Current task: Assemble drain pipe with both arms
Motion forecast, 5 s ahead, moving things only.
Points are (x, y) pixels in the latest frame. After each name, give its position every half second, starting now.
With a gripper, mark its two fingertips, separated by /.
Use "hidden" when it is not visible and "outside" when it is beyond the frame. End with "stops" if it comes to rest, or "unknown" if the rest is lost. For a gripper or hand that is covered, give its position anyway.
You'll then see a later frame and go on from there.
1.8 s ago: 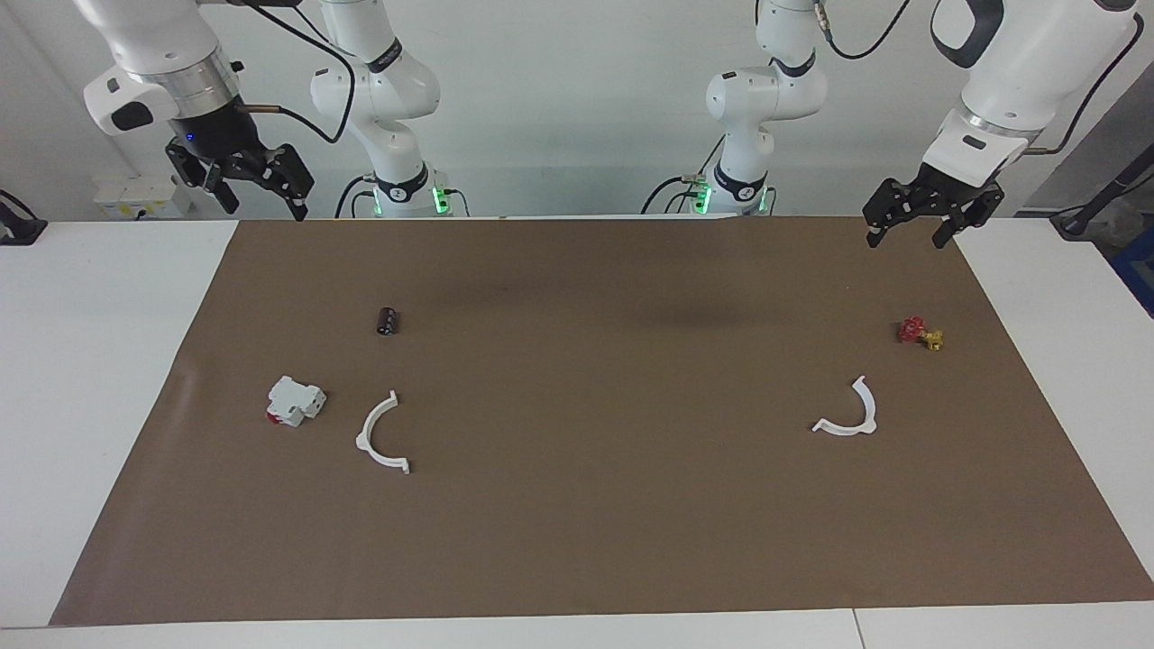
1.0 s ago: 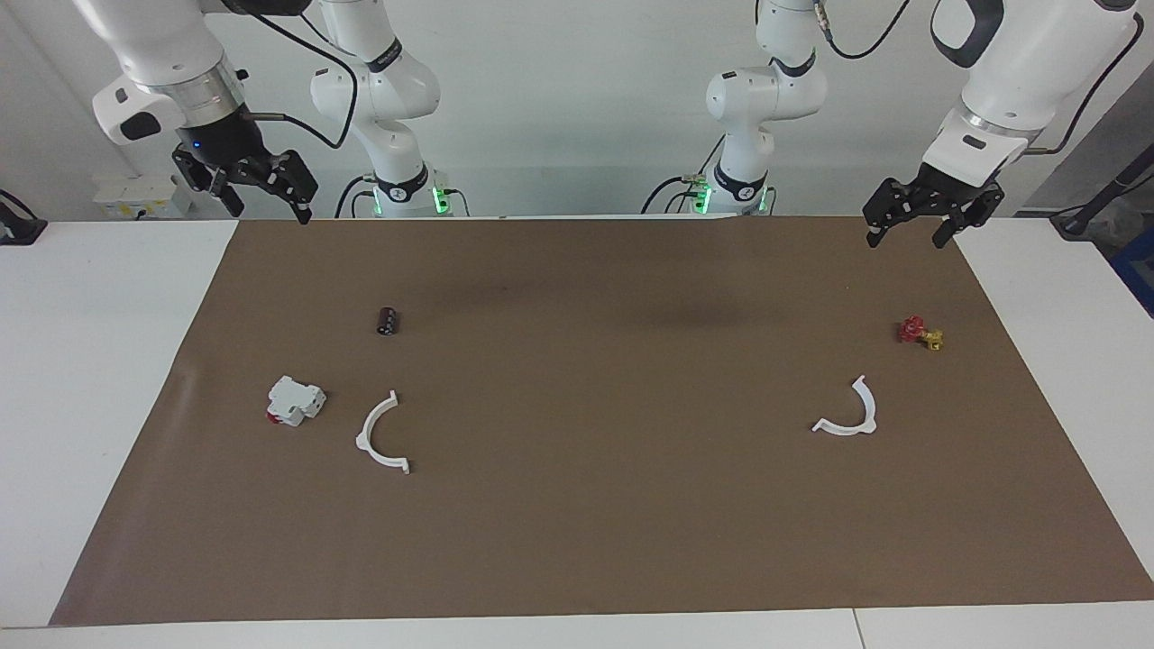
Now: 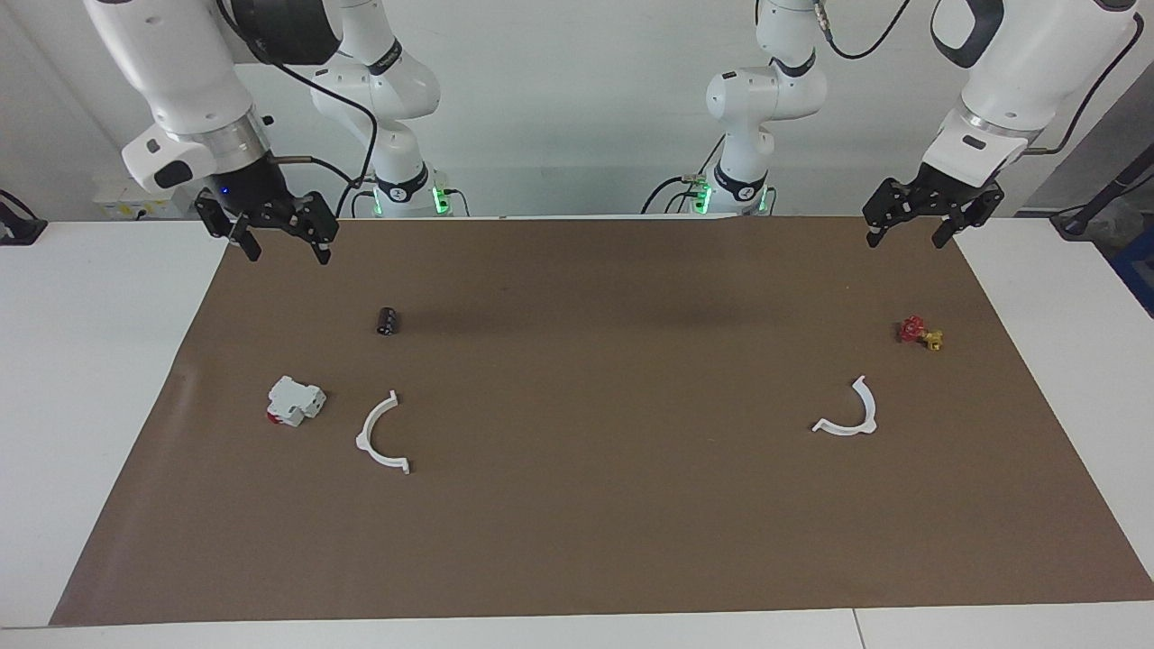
white half-ring pipe clamp: (380, 433) (380, 433) (380, 433) (380, 433) (380, 433) (379, 433) (385, 422) (457, 401) (522, 384) (567, 373) (587, 372)
robot's left gripper: (877, 241)/(938, 241) (876, 241)/(937, 241) (880, 245)/(943, 247) (889, 266)/(953, 273) (884, 312)/(947, 322) (874, 349)/(933, 362) (861, 365)/(918, 379) (859, 387)/(913, 402) (857, 408)/(908, 422) (857, 418)/(905, 430) (861, 419)/(903, 430)
robot's right gripper: (258, 255)/(323, 259) (294, 365)/(357, 354) (329, 434)/(383, 408) (337, 464)/(387, 437) (346, 463)/(384, 442) (363, 458)/(373, 452) (369, 446)/(374, 443) (443, 421)/(447, 419) (514, 395)/(518, 393) (560, 390)/(564, 389) (574, 388)/(578, 386)

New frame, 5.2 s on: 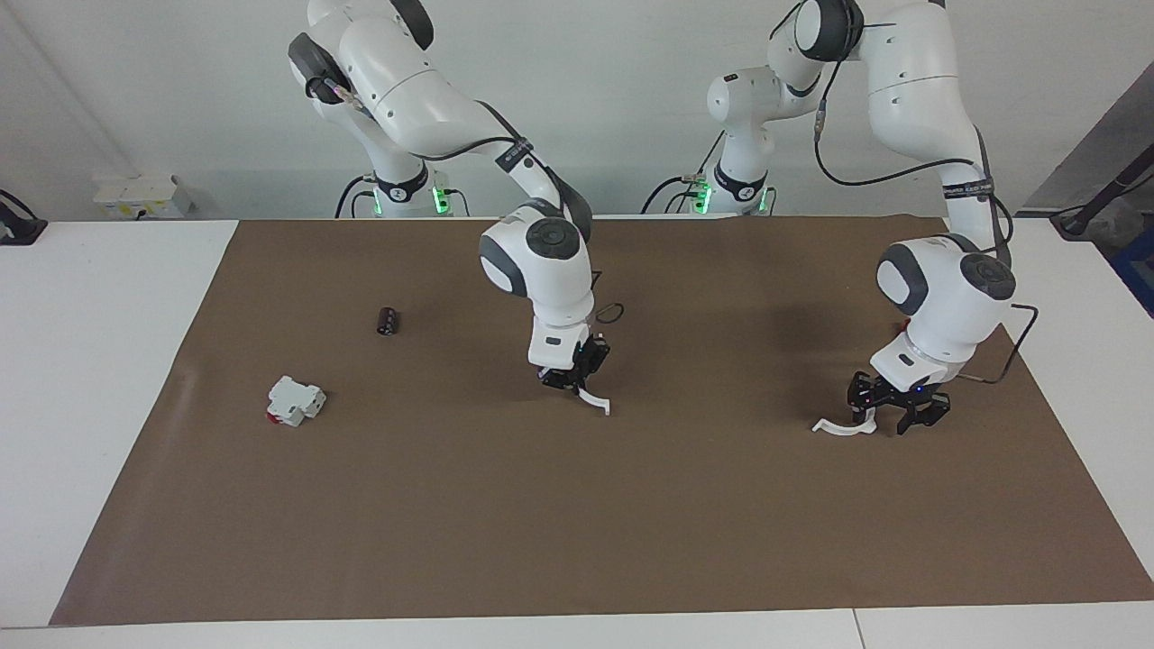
white half-ring pipe clamp: (851, 411) (851, 411) (857, 416) (861, 418) (864, 419) (855, 421) (818, 424) (767, 420) (723, 413) (685, 403) (664, 395)
robot's left gripper: (861, 420)/(902, 431) (864, 420)/(902, 433) (876, 427)/(887, 431) (877, 427)/(888, 431) (880, 428)/(891, 432) (878, 428)/(890, 431) (831, 431)/(842, 433) (774, 425)/(785, 426) (732, 416)/(743, 417) (695, 406)/(706, 406) (675, 398)/(686, 399)
robot's right gripper: (575, 392)/(579, 391) (579, 392)/(583, 390) (579, 392)/(582, 390) (578, 392)/(582, 390) (567, 395)/(592, 384) (561, 394)/(605, 374) (513, 383)/(568, 369) (392, 369)/(456, 369) (285, 297)/(350, 307) (230, 235)/(295, 244) (217, 216)/(281, 224)

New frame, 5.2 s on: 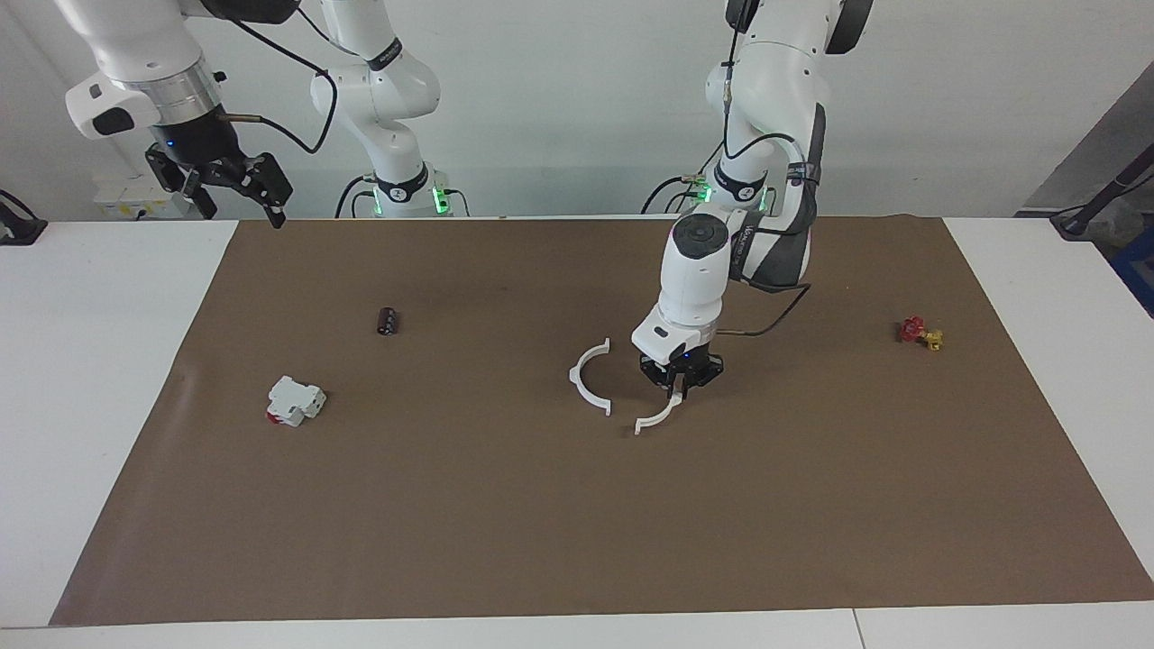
white half-ring pipe clamp: (660, 393) (650, 386) (642, 380) (640, 379) stops
robot's left gripper: (672, 397)/(683, 397) (662, 389)/(673, 389) (655, 385)/(665, 385) (653, 384)/(663, 384) (653, 384)/(663, 385) (647, 384)/(658, 384) stops
robot's right gripper: (213, 214)/(277, 222) (222, 211)/(287, 219) (231, 212)/(296, 219) (231, 212)/(296, 219) (231, 212)/(296, 219) (232, 212)/(297, 219) (234, 213)/(299, 219) (234, 213)/(299, 219) (234, 213)/(299, 219) (233, 203)/(299, 209) (233, 201)/(299, 207)

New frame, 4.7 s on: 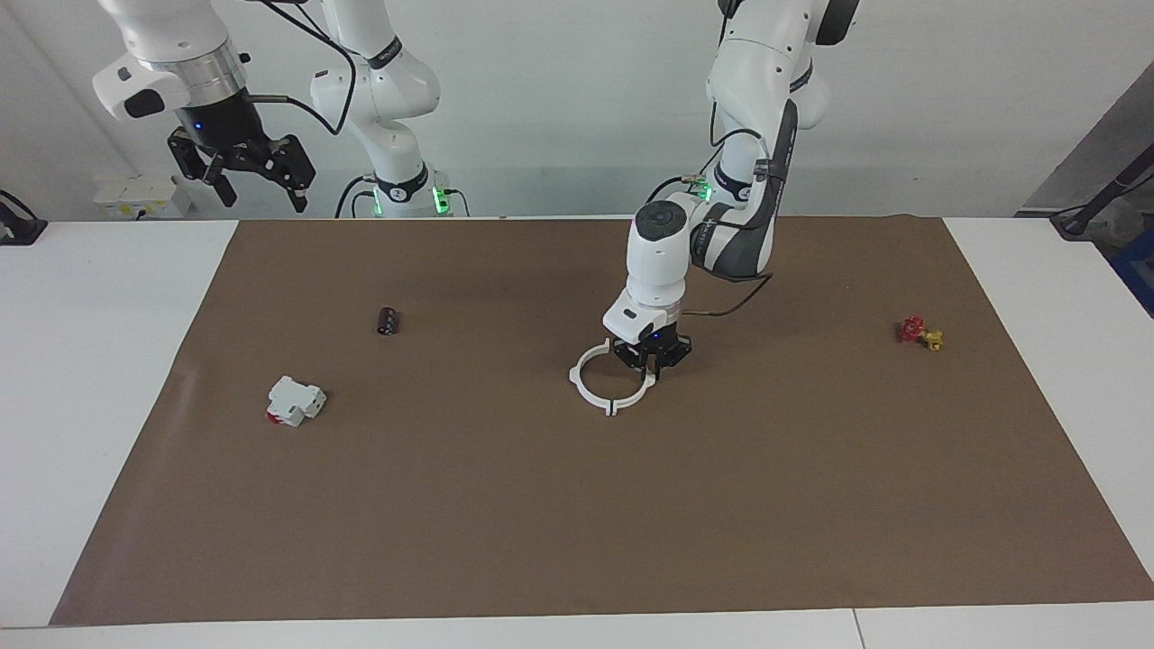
robot's left gripper: (645, 379)/(655, 379) (642, 379)/(652, 379) (640, 379)/(650, 379) (640, 379)/(650, 379) (640, 379)/(650, 379) (640, 379)/(650, 379) (640, 379)/(650, 379) (625, 379)/(661, 377) (620, 377)/(667, 374) (642, 375)/(691, 370) (704, 367)/(756, 360)

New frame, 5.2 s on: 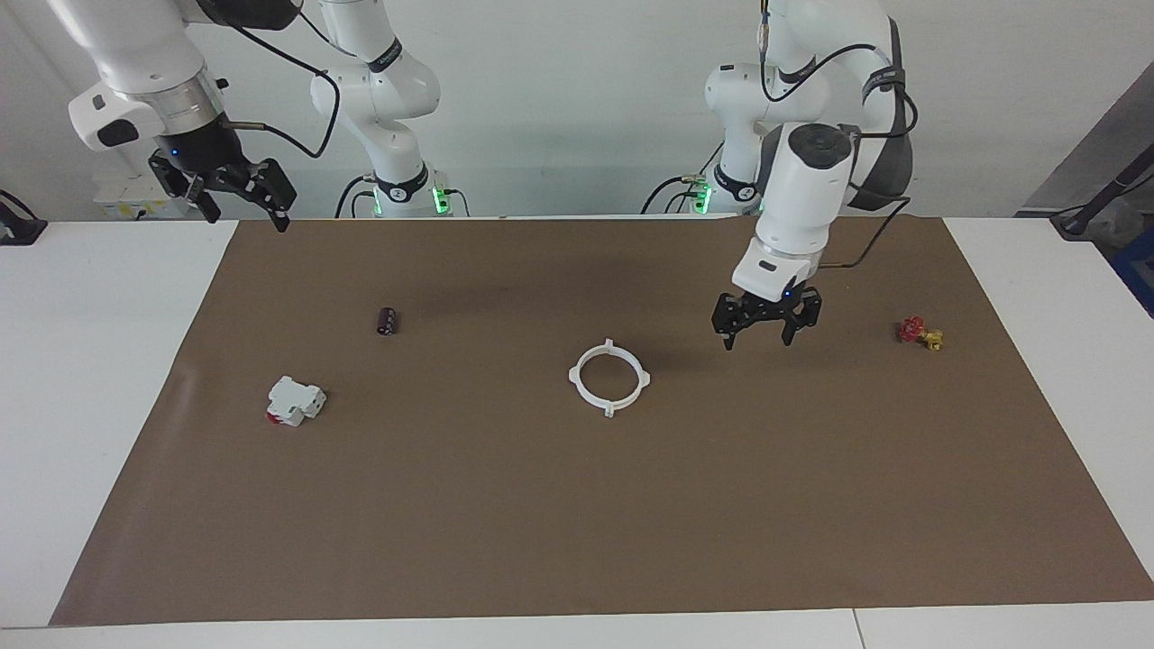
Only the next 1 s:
robot's left gripper: (732, 347)/(786, 342) (818, 295)/(877, 294) (874, 242)/(939, 243)
robot's right gripper: (217, 217)/(281, 225) (216, 218)/(281, 226) (208, 195)/(275, 203)

